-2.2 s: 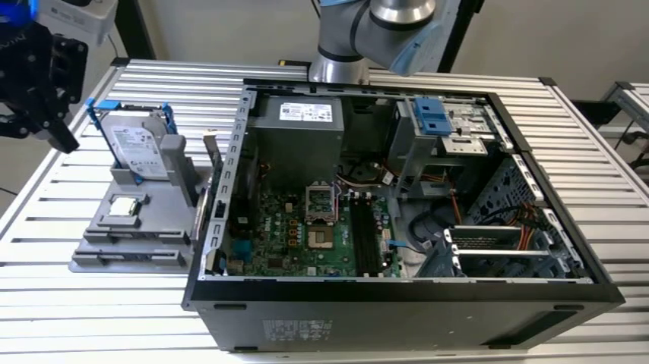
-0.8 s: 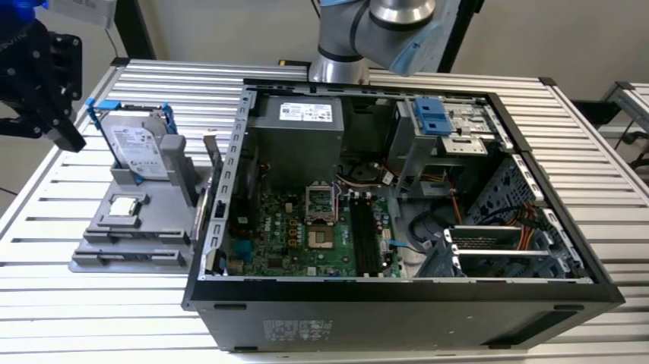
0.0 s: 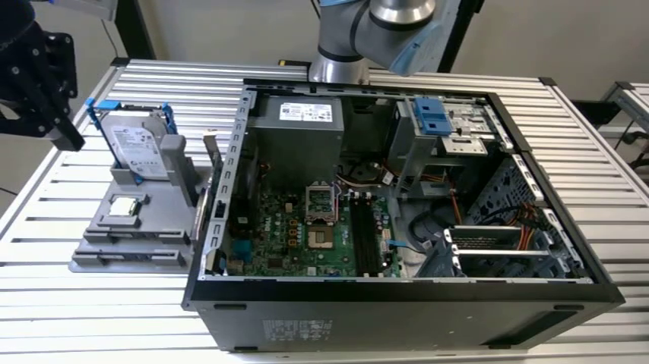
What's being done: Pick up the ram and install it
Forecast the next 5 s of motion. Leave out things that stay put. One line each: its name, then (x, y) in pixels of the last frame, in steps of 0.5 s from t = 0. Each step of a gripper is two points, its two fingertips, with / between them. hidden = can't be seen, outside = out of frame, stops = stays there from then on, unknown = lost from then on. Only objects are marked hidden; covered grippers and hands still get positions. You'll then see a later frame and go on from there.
gripper: (76, 148)/(76, 148) (76, 148)/(76, 148) (75, 148)/(75, 148) (75, 148)/(75, 148) (75, 148)/(75, 148) (81, 111)/(54, 172) (81, 111)/(54, 172) (81, 111)/(54, 172) (84, 115)/(57, 176) (92, 121)/(59, 182) (95, 128)/(63, 188)

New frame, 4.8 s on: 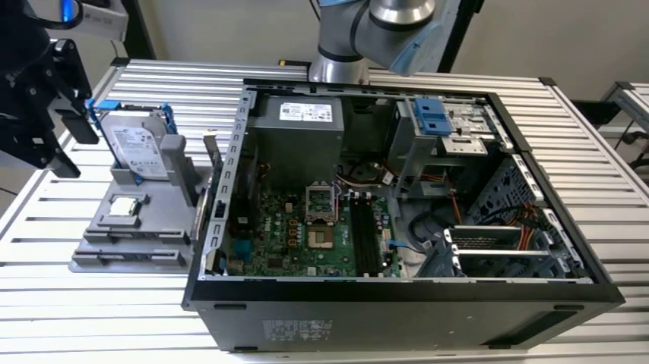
gripper: (94, 125)/(61, 186) (97, 131)/(65, 192) (100, 137)/(70, 197) (103, 143)/(73, 202) (105, 148)/(77, 208) (108, 154)/(80, 213) (111, 159)/(84, 217) (114, 164)/(88, 222) (116, 168)/(91, 226) (119, 173)/(94, 231) (121, 178)/(97, 235)

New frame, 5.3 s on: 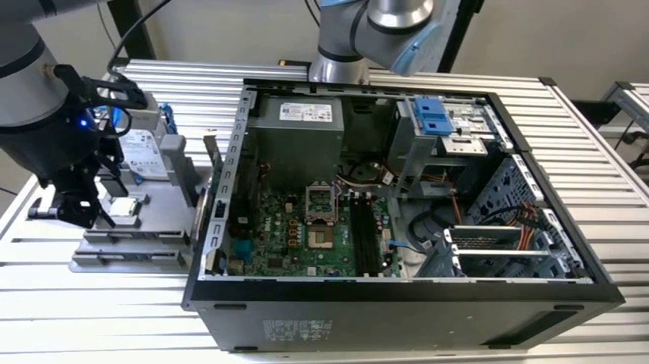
gripper: (122, 181)/(99, 238) (122, 189)/(100, 247) (123, 196)/(101, 254) (125, 202)/(104, 260) (127, 206)/(106, 264) (129, 211)/(109, 268) (133, 220)/(114, 277) (135, 224)/(116, 280) (138, 226)/(119, 281) stops

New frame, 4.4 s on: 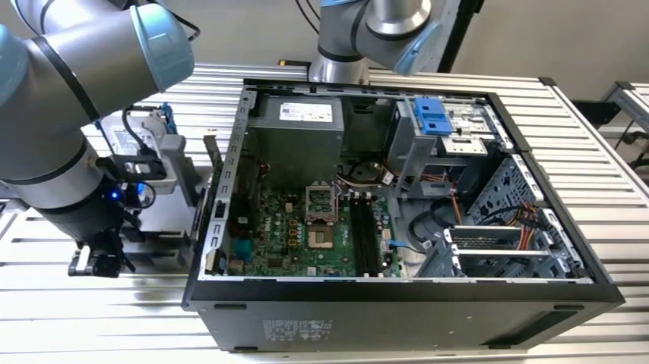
gripper: (138, 227)/(120, 283) (138, 228)/(121, 283) (138, 229)/(121, 284) (137, 227)/(120, 283) (137, 226)/(119, 282) (136, 226)/(119, 282) (131, 256)/(131, 256) stops

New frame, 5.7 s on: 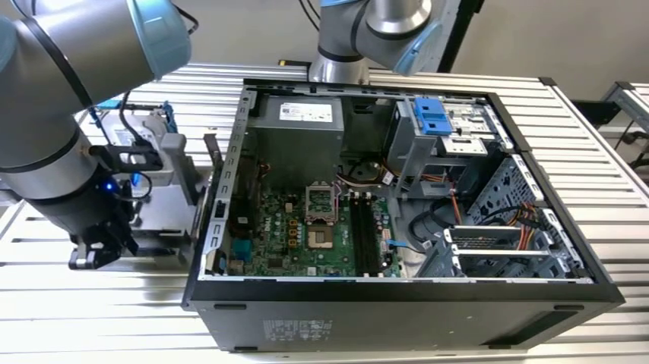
RAM stick: (127, 252) (124, 248) (121, 245) (118, 242) (115, 239) (111, 235) (109, 231) (105, 227) (102, 223) (98, 218) (94, 212)
gripper: (129, 253)/(129, 253) (127, 250)/(127, 250) (124, 245)/(124, 245) (121, 241)/(121, 241) (118, 237)/(118, 237) (115, 234)/(115, 234) (113, 230)/(113, 230) (110, 226)/(110, 226) (107, 222)/(107, 222) (104, 217)/(104, 217) (100, 212)/(100, 212)

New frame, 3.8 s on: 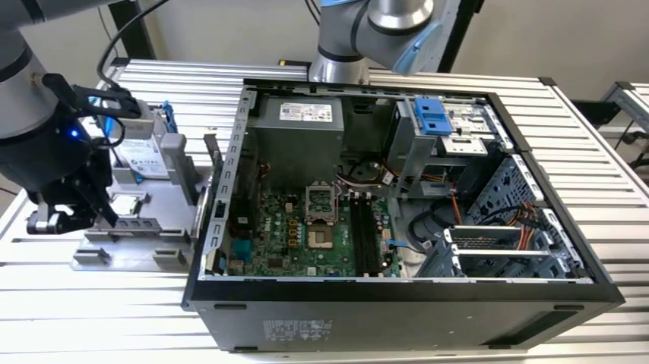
RAM stick: (103, 225) (100, 220) (96, 214) (92, 209) (88, 203) (83, 197) (77, 190) (72, 183) (68, 177) (63, 170) (59, 164)
gripper: (109, 224)/(109, 224) (105, 219)/(105, 219) (102, 214)/(102, 214) (98, 209)/(98, 209) (94, 204)/(94, 204) (90, 197)/(90, 197) (84, 190)/(84, 190) (79, 181)/(79, 181) (73, 173)/(73, 173) (67, 165)/(67, 165) (66, 163)/(66, 163)

